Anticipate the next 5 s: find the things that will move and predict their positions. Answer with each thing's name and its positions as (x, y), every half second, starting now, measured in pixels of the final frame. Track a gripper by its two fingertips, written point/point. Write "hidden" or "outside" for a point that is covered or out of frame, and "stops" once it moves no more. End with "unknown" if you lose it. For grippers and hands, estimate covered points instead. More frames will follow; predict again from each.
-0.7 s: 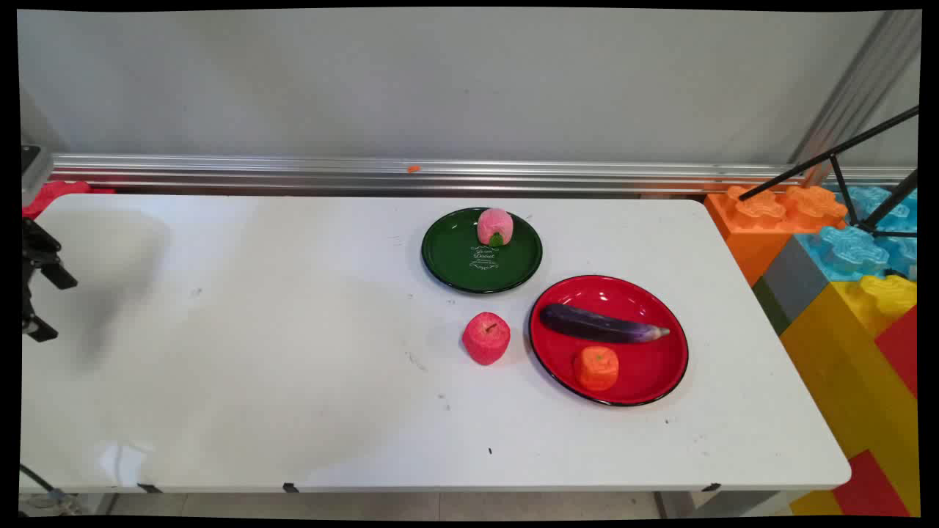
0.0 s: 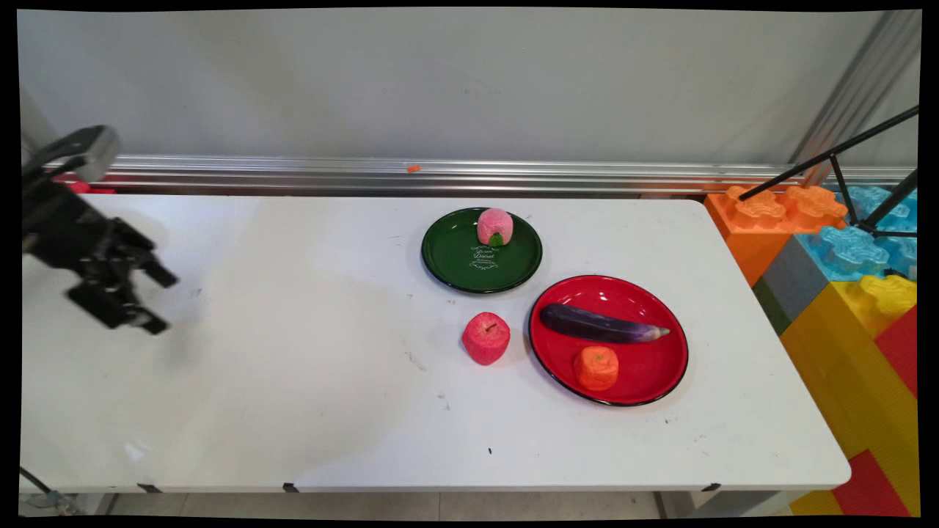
purple eggplant: (602, 326) (602, 326) (602, 326) (602, 326) (602, 326) (602, 326) (602, 326) (602, 326) (602, 325) (607, 315) (619, 295)
black robot gripper: (175, 280)/(164, 327) (274, 261)/(271, 308) (374, 242)/(377, 288) (466, 229)/(474, 275) (515, 243)/(520, 290) (543, 264)/(542, 310) (561, 280)/(554, 324) (574, 290)/(565, 331) (581, 301)/(572, 332) (585, 300)/(580, 322) (596, 283)/(594, 304)

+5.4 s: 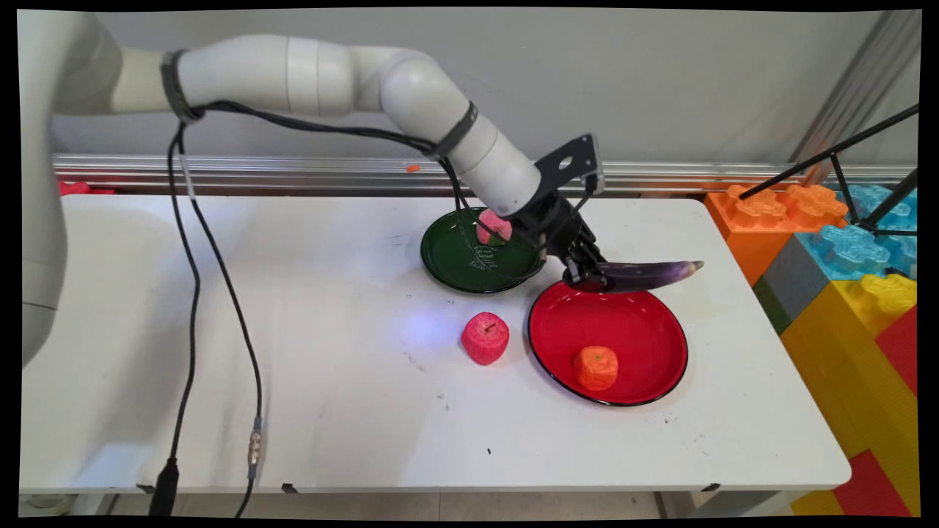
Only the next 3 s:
purple eggplant: (629, 276) (612, 276) (535, 305) (454, 336) (392, 363) (383, 378) (376, 389)
black robot gripper: (606, 265)/(603, 285) (587, 265)/(584, 287) (510, 293)/(504, 316) (429, 322)/(420, 347) (368, 347)/(356, 373) (363, 363)/(351, 387) (359, 374)/(346, 397)

